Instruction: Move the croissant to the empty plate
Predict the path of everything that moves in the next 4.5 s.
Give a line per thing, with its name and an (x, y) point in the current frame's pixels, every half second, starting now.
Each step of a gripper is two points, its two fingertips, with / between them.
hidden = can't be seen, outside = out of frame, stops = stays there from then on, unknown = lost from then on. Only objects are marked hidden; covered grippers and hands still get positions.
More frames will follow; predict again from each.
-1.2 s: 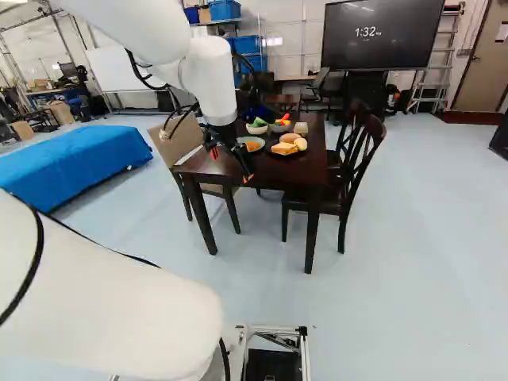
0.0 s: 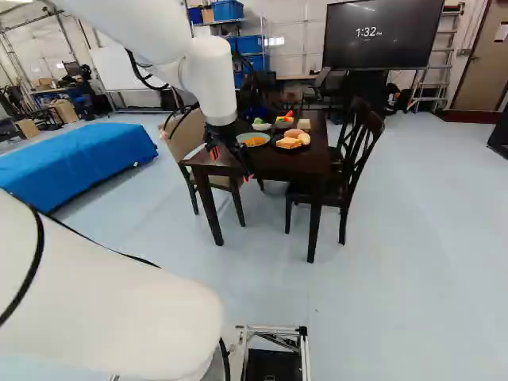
black gripper with orange fingertips: (215, 159)/(246, 181) (215, 159)/(247, 181) (217, 160)/(249, 182) (221, 164)/(254, 184) (224, 169)/(259, 186) (225, 172)/(261, 187) (225, 174)/(262, 188) (224, 176)/(261, 188) (221, 177)/(258, 187) (219, 178)/(256, 187)

